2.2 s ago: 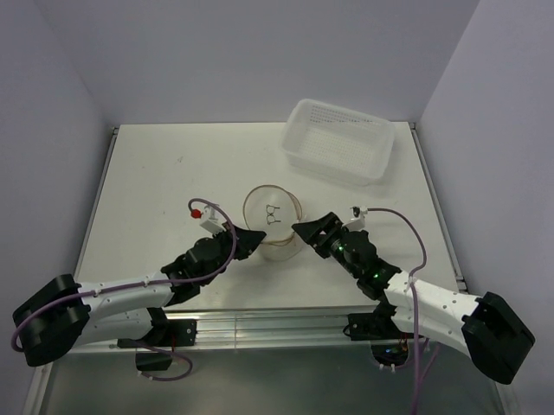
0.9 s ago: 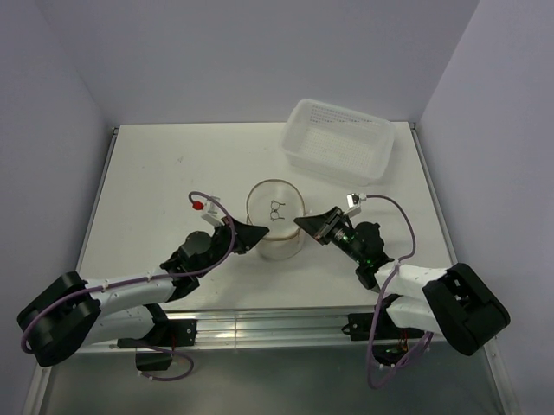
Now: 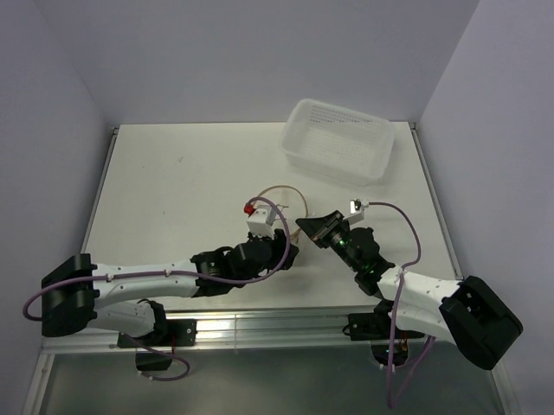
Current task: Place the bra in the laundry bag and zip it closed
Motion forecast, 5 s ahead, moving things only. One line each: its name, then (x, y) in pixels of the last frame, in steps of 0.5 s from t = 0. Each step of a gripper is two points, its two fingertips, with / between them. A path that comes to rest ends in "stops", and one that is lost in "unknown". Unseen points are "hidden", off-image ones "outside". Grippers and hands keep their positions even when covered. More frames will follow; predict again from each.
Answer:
white mesh laundry bag: (281, 222) (280, 222) (280, 222) (281, 222) (280, 221) (273, 219) (273, 222) (273, 221) (272, 218) (267, 218) (263, 221)
robot's left gripper: (285, 246)/(297, 248) (289, 240)/(300, 241) (292, 240)/(302, 242) (300, 239)/(300, 239) (278, 248)/(278, 248) (255, 241)/(255, 241) (271, 238)/(271, 238) (277, 240)/(277, 240) (264, 242)/(264, 242) (246, 237)/(246, 237) (268, 243)/(268, 243)
robot's right gripper: (298, 220)/(298, 220) (299, 220)/(299, 220) (298, 220)/(299, 221) (298, 220)/(299, 221) (303, 216)/(303, 216) (290, 204)/(294, 205) (281, 231)/(293, 235) (280, 229)/(284, 232) (291, 222)/(291, 222) (289, 208)/(290, 209) (279, 230)/(291, 233)

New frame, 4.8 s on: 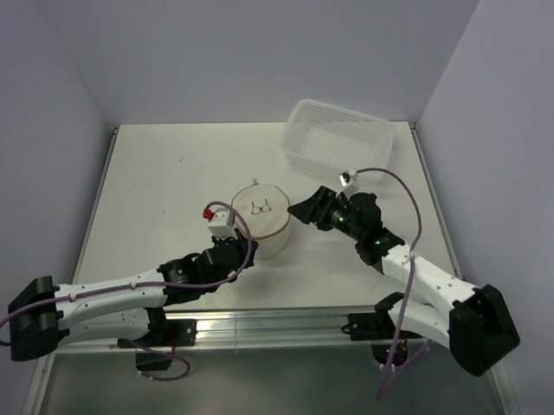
robot's left gripper: (256, 242)/(256, 242) (274, 244)/(274, 244) (262, 244)/(262, 244) (245, 236)/(245, 236) (269, 238)/(269, 238) (273, 239)/(273, 239) (251, 238)/(251, 238) (251, 239)/(251, 239) (263, 241)/(263, 241) (253, 241)/(253, 241) (241, 235)/(241, 235)
robot's right gripper: (288, 208)/(302, 213) (280, 230)/(286, 233) (289, 220)/(289, 220) (279, 201)/(281, 202) (274, 226)/(287, 231) (277, 223)/(278, 223) (286, 207)/(286, 207) (278, 203)/(293, 208) (271, 229)/(277, 231) (280, 212)/(280, 212) (271, 209)/(271, 209)

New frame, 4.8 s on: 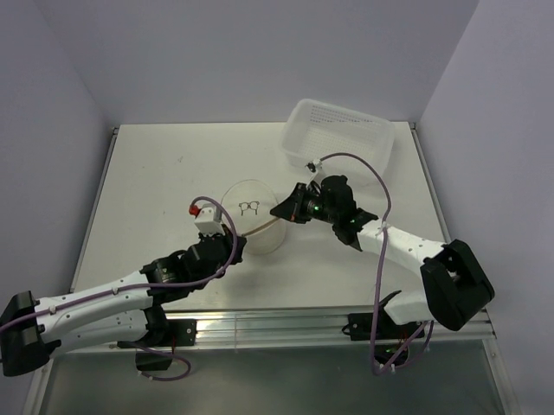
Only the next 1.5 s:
robot's left gripper: (243, 238)/(243, 238) (218, 233)/(243, 231) (198, 216)/(225, 213) (178, 227)/(203, 222)
robot's right gripper: (273, 210)/(273, 210) (271, 207)/(283, 208) (302, 189)/(323, 189) (347, 210)/(368, 212)

